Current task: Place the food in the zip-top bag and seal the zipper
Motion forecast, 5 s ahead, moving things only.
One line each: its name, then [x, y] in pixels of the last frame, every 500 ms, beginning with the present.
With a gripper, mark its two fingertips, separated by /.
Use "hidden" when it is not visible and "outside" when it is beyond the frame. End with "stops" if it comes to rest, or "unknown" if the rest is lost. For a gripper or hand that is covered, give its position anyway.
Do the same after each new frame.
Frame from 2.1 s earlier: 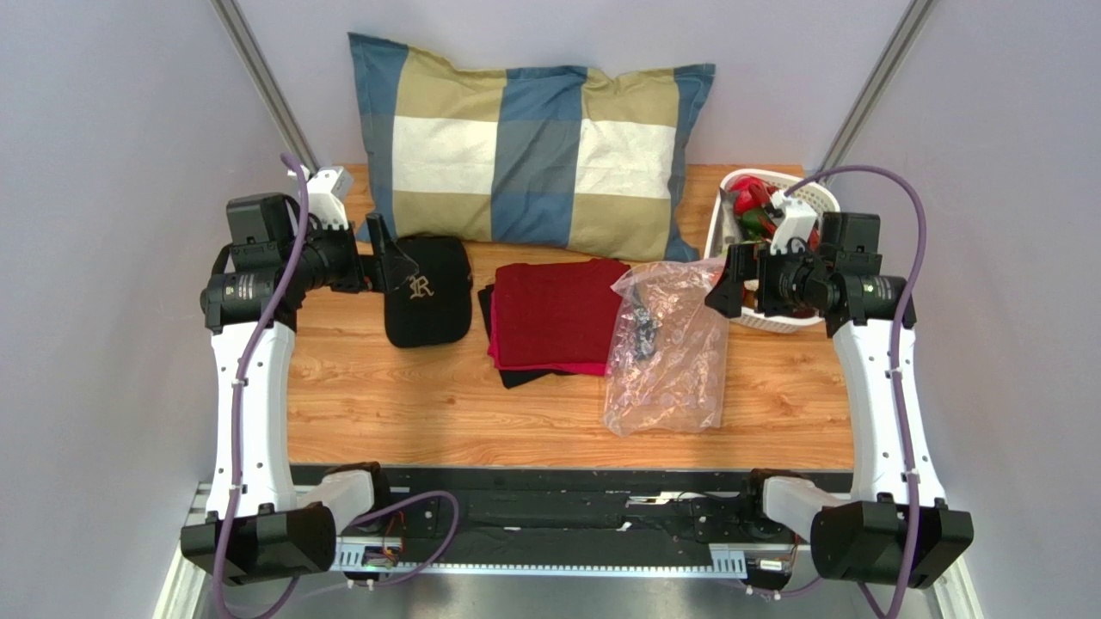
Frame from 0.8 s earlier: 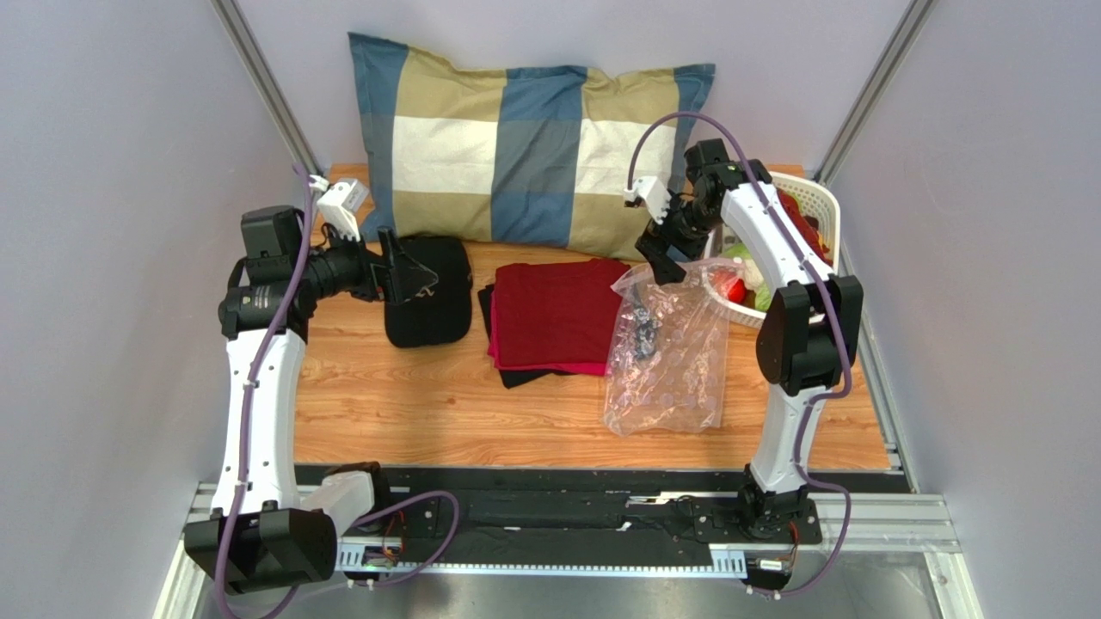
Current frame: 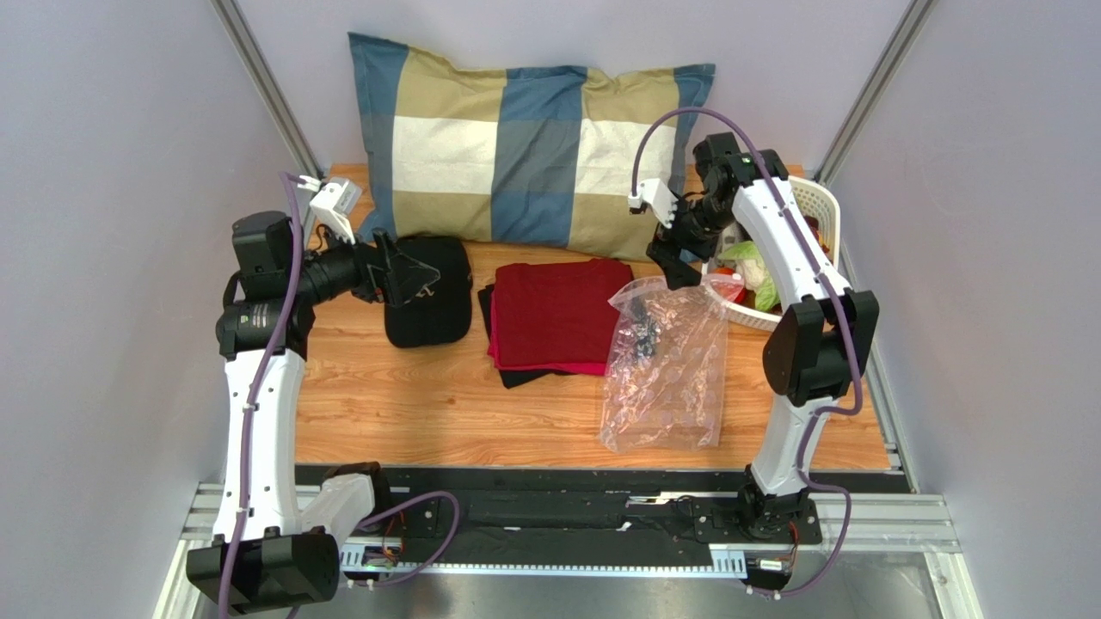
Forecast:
clear dotted zip-top bag: [664, 361] [664, 361] [661, 350] [634, 362] [595, 381] [559, 378] [517, 370] [518, 366] [520, 364] [526, 361] [542, 353]
left gripper: [440, 273]/[387, 232] [440, 273]/[387, 232] [442, 266]/[388, 226] [491, 297]/[454, 257] [542, 336]/[531, 298] [542, 337]/[546, 306] [495, 355]/[490, 345] [558, 341]/[555, 334] [572, 333]/[568, 328] [573, 328]/[569, 323] [559, 324]/[556, 319]
right gripper: [655, 260]/[681, 287] [647, 268]/[674, 301] [656, 277]/[662, 285] [635, 311]/[638, 317] [604, 348]/[607, 355] [563, 346]/[566, 353] [564, 351]/[568, 357] [610, 310]/[607, 372] [643, 310]/[618, 346] [602, 296]/[587, 337] [641, 311]/[640, 323]

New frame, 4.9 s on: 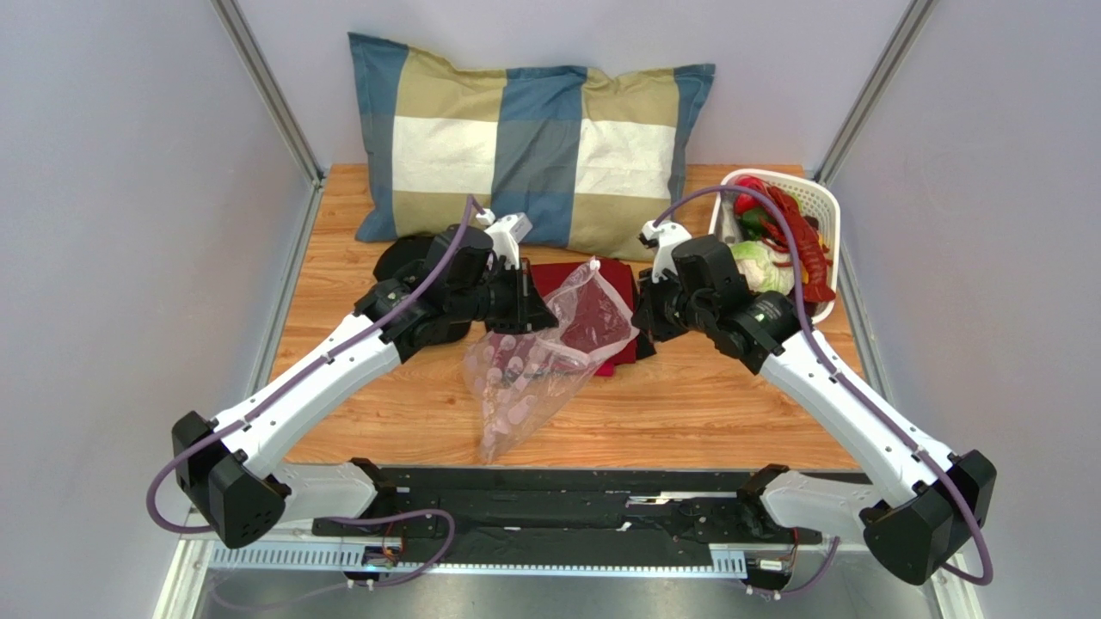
red toy lobster: [793, 237] [793, 237] [793, 237] [793, 237] [793, 237] hidden hidden hidden hidden [720, 166] [630, 220]
right gripper: [635, 320]/[636, 328] [683, 243]/[665, 279] [775, 183]/[770, 231] [752, 152]/[768, 197] [719, 176]/[746, 211] [722, 185]/[742, 210] [727, 185]/[739, 201] [743, 163]/[749, 173] [775, 115]/[781, 124] [759, 134]/[762, 144] [675, 181]/[677, 190]

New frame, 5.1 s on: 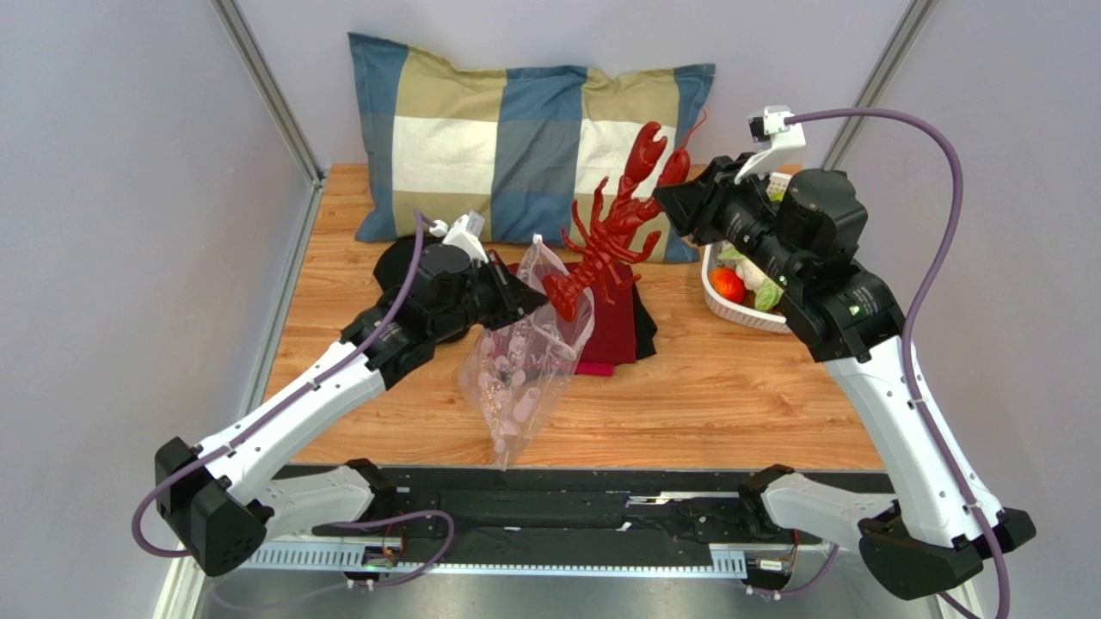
clear dotted zip-top bag: [525, 349] [523, 356] [522, 352] [517, 347] [512, 353] [514, 378] [523, 404] [546, 393] [567, 365] [563, 369] [548, 379]
red toy lobster: [611, 232] [587, 258] [565, 283] [545, 310] [515, 359] [512, 390] [523, 418] [548, 405] [567, 377] [559, 379] [542, 386]
left gripper: [547, 303]/[544, 297] [554, 298]/[551, 293] [557, 290]/[553, 285] [559, 280]/[555, 275] [562, 280]/[559, 275] [569, 295]/[566, 290] [578, 316]/[575, 311] [582, 332]/[578, 327] [580, 337]/[576, 332] [566, 339]/[563, 334] [544, 342]/[540, 337]
right gripper: [657, 191]/[659, 199] [606, 225]/[610, 234] [580, 250]/[584, 259] [566, 275]/[570, 285] [557, 306]/[562, 316] [562, 330]/[568, 341] [574, 349]/[581, 359] [590, 353]/[591, 378] [621, 321]/[607, 369] [629, 315]/[617, 348] [603, 346]/[604, 352]

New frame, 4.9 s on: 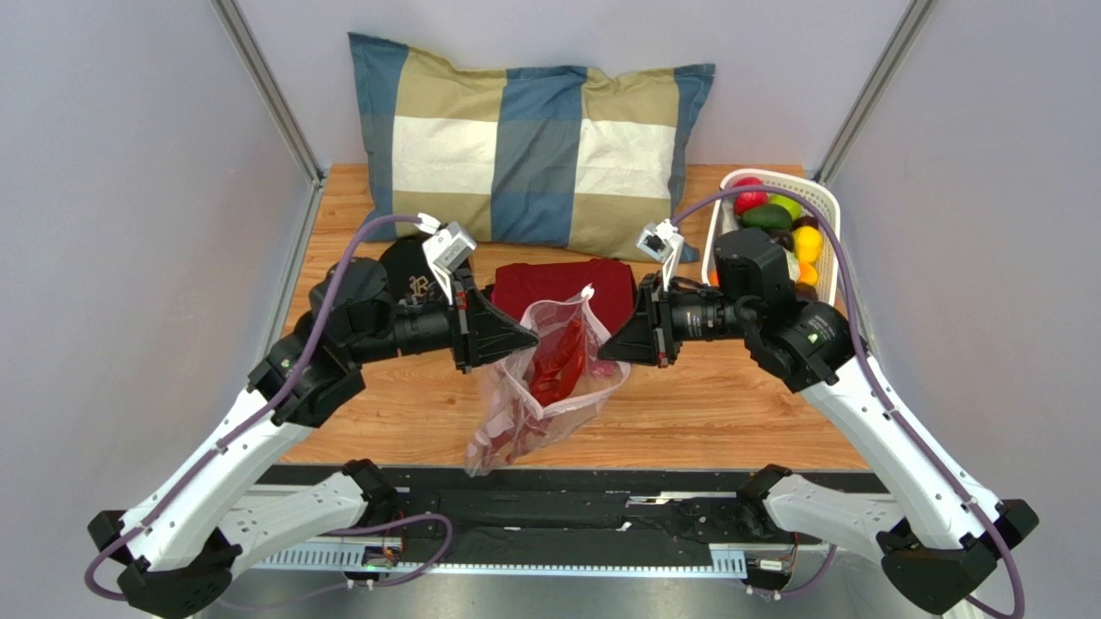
white cauliflower with green leaves: [762, 272] [762, 272] [762, 272] [762, 272] [762, 272] [762, 272] [765, 267] [774, 252] [684, 259] [603, 304] [602, 309]
left gripper: [538, 342]/[535, 337] [567, 340]/[564, 335] [566, 330]/[563, 325] [569, 328]/[566, 323] [569, 328]/[566, 323] [569, 328]/[566, 323] [570, 329]/[567, 324] [573, 332]/[569, 327] [571, 327]/[568, 322] stops
right gripper: [600, 349]/[602, 356] [612, 330]/[614, 337] [682, 247]/[658, 293] [718, 227]/[733, 281] [707, 224]/[726, 272] [694, 231]/[718, 273] [714, 231]/[734, 263] [748, 219]/[761, 239] [689, 233]/[696, 245] [612, 272]/[615, 282] [610, 279]/[613, 289]

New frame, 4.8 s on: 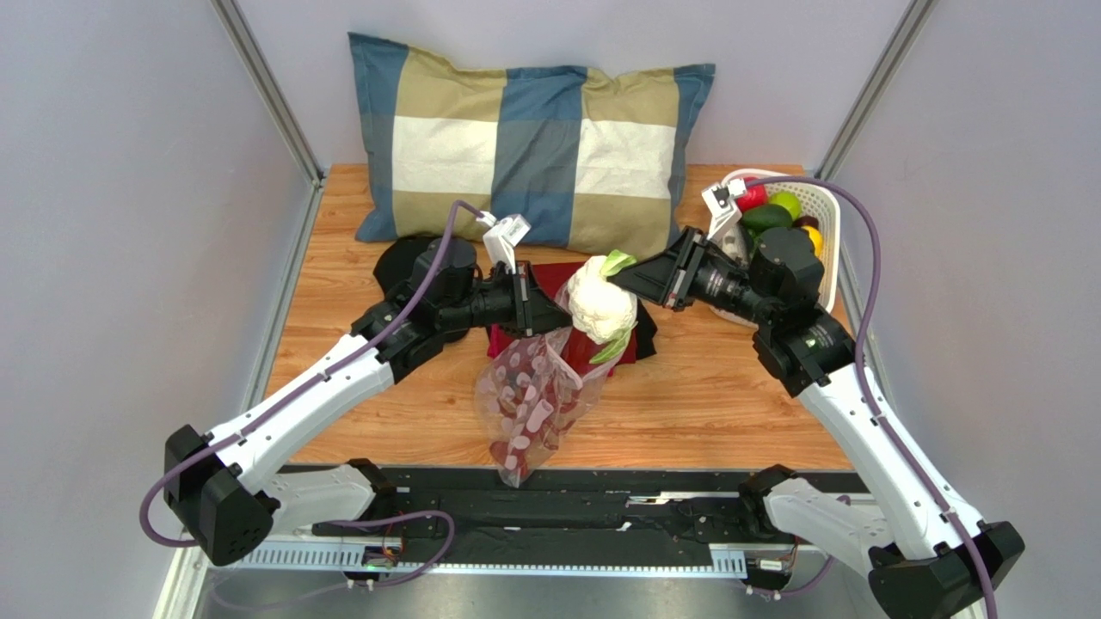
clear dotted zip-top bag: [544, 378] [544, 377] [533, 380] [527, 380] [524, 372] [528, 379] [535, 412] [537, 454] [545, 464] [563, 368] [553, 396]
red toy lobster: [540, 402] [540, 401] [528, 404] [523, 401] [526, 395] [534, 402] [543, 431] [544, 469] [544, 485] [548, 399] [542, 424]
white cauliflower with green leaves: [602, 304] [600, 320] [595, 328] [595, 335] [587, 321] [575, 324] [565, 355] [565, 391] [568, 403] [589, 356] [580, 369]
left gripper: [573, 323]/[569, 318] [568, 320]/[564, 315] [566, 323]/[563, 318] [568, 323]/[564, 318] [578, 323]/[575, 318] [587, 324]/[583, 319] [589, 332]/[585, 326] [584, 347]/[581, 342] [579, 357]/[576, 352] stops
right gripper: [611, 273]/[614, 284] [607, 292]/[611, 301] [597, 297]/[601, 306] [595, 304]/[599, 313] [589, 286]/[593, 296] [581, 284]/[587, 294] [576, 311]/[580, 322] [576, 346]/[579, 356] [578, 360]/[591, 373] [601, 332]/[650, 343] [607, 330]/[649, 348]

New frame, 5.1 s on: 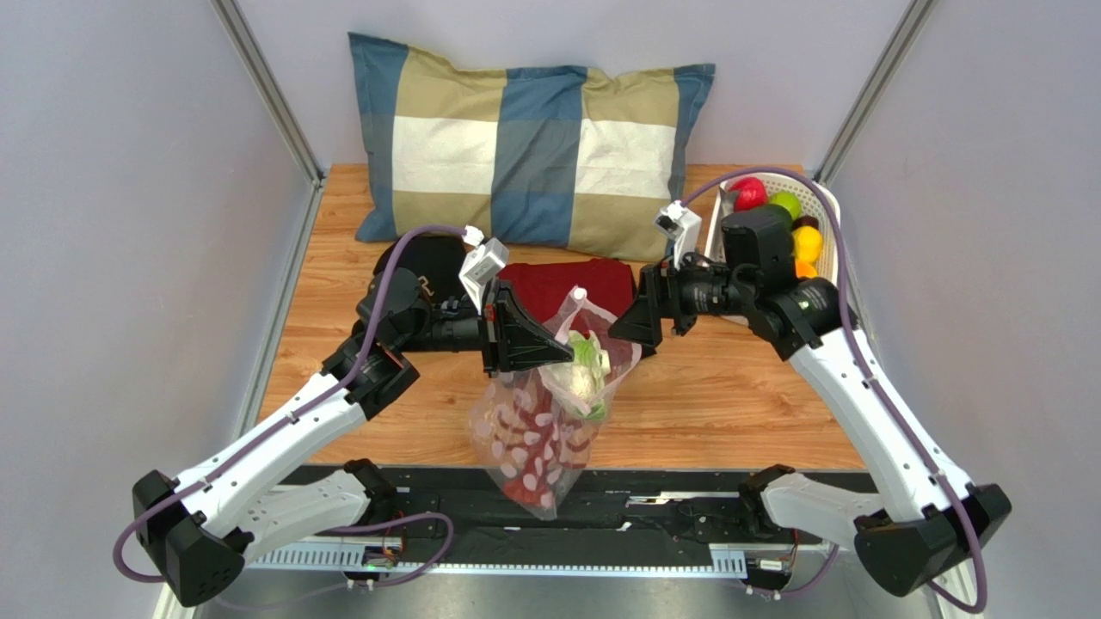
clear dotted zip-top bag: [550, 404] [583, 367] [578, 361] [581, 353] [589, 336] stops
red toy lobster: [540, 432] [590, 389] [583, 370] [586, 359] [595, 340] stops
white cauliflower with green leaves: [578, 373] [580, 373] [568, 393] [569, 386] [584, 374] stops
dark purple plum: hidden hidden [778, 242] hidden [778, 242] [778, 242] [778, 242] hidden [654, 229] [607, 291] [593, 316]
left gripper: [575, 356]/[571, 351] [547, 344]/[544, 339] [549, 349]/[545, 344] [547, 335]/[544, 330] [557, 323]/[554, 318] [559, 322]/[556, 316] stops
right gripper: [609, 330]/[649, 349] [609, 335]/[613, 342] [594, 335]/[597, 342] [629, 312]/[661, 332] [724, 239]/[753, 266] [754, 225]/[778, 250] [761, 235]/[783, 251] [770, 219]/[789, 232] [692, 215]/[678, 249] [630, 252]/[607, 294] [711, 181]/[683, 225]

